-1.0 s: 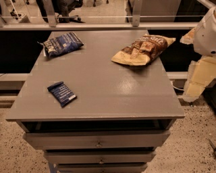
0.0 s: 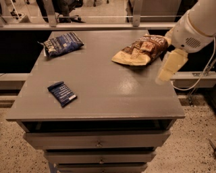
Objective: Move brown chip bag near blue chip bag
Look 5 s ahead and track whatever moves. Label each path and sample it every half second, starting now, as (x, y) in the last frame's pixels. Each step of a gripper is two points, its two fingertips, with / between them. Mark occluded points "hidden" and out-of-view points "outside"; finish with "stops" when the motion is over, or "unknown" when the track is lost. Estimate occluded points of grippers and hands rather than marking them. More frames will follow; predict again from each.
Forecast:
brown chip bag: (143, 50) (143, 50) (143, 50) (143, 51) (142, 51) (140, 50) (137, 48) (137, 44) (135, 43) (116, 41) (98, 39)
robot gripper: (159, 82)/(166, 36) (141, 71)/(154, 34) (129, 66)/(144, 36) (127, 67)/(141, 40) (128, 66)/(138, 44) (129, 63)/(135, 47) (131, 58)/(134, 49) (132, 46)/(134, 39) (129, 45)/(132, 38) (112, 41)/(114, 34) (95, 38)/(97, 31)

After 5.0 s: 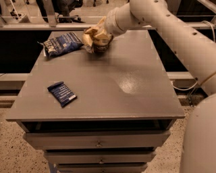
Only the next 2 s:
brown chip bag: (98, 39) (91, 38) (85, 38) stops
blue chip bag: (62, 45) (58, 45) (53, 45) stops
robot gripper: (95, 38)/(97, 31) (89, 39)/(91, 32) (84, 40)/(85, 33) (87, 47)/(85, 25) (91, 54)/(85, 16)

